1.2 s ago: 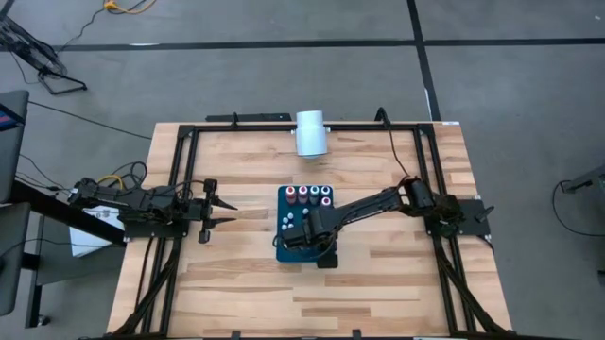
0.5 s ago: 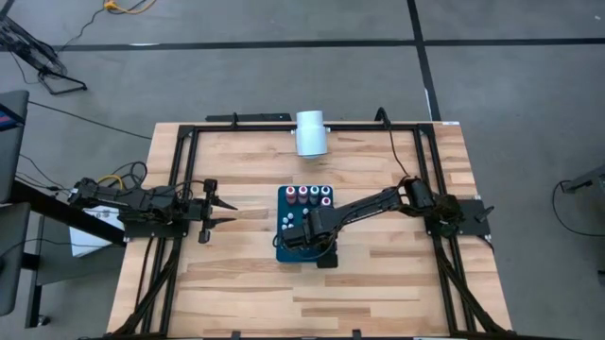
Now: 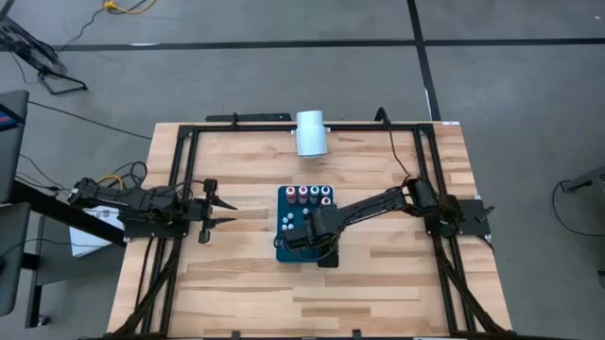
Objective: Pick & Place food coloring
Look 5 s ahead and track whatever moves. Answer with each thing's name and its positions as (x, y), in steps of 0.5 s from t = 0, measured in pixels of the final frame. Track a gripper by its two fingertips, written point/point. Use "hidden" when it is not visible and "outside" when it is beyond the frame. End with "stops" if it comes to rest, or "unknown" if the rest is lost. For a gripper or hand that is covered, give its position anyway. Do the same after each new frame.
robot's right gripper: (331, 244)/(331, 233) (331, 237)/(331, 226) (361, 216)/(361, 205) (374, 228)/(371, 218) (386, 236)/(380, 226) (387, 235)/(382, 225) (381, 237)/(376, 227) (381, 236)/(377, 226) stops

